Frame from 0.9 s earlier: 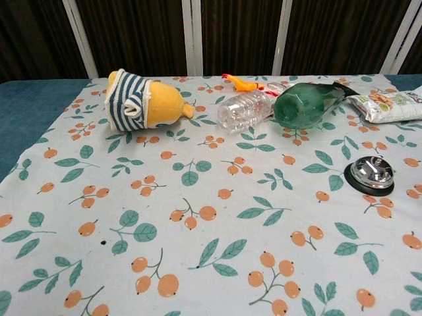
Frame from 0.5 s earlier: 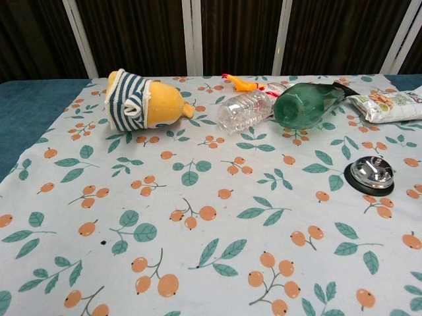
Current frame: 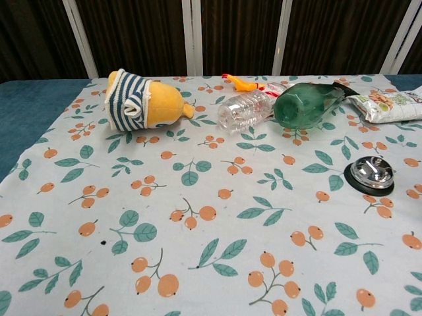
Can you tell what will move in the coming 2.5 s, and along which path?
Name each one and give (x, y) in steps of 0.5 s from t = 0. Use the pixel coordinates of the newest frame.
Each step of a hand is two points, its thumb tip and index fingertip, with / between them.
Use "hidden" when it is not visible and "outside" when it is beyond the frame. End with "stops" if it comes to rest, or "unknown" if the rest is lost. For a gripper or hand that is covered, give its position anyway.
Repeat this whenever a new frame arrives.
robot hand: outside (421, 134)/(378, 112) (375, 150)/(334, 130) (369, 165)/(330, 148) (398, 110)/(349, 88) (416, 77)/(361, 52)

